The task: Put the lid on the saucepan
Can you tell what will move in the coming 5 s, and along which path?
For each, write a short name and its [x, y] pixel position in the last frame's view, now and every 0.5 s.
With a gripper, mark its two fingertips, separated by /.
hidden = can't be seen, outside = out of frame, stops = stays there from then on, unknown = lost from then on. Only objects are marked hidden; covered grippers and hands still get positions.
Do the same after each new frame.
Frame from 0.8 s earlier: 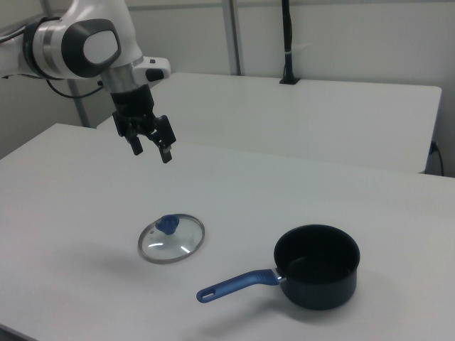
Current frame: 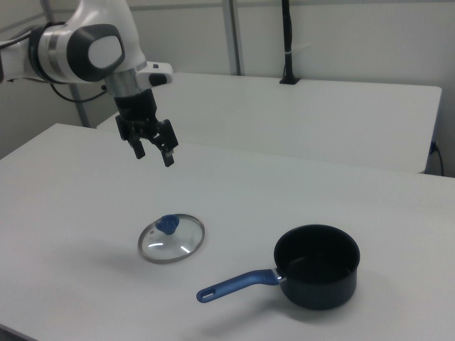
glass lid with blue knob: [171, 238] [171, 238] [171, 238] [171, 237] [171, 237] [204, 223] [250, 204] [294, 223] [311, 237] [313, 242] [315, 247]
gripper: [169, 165]/[143, 158] [179, 196]/[154, 189] [184, 223]/[156, 218] [181, 228]/[157, 224] [177, 228]/[158, 225] [188, 208]/[169, 205] [252, 183]/[231, 180] [313, 216]/[287, 213] [323, 230]/[296, 227] [326, 234]/[300, 231] [332, 236]/[295, 231]

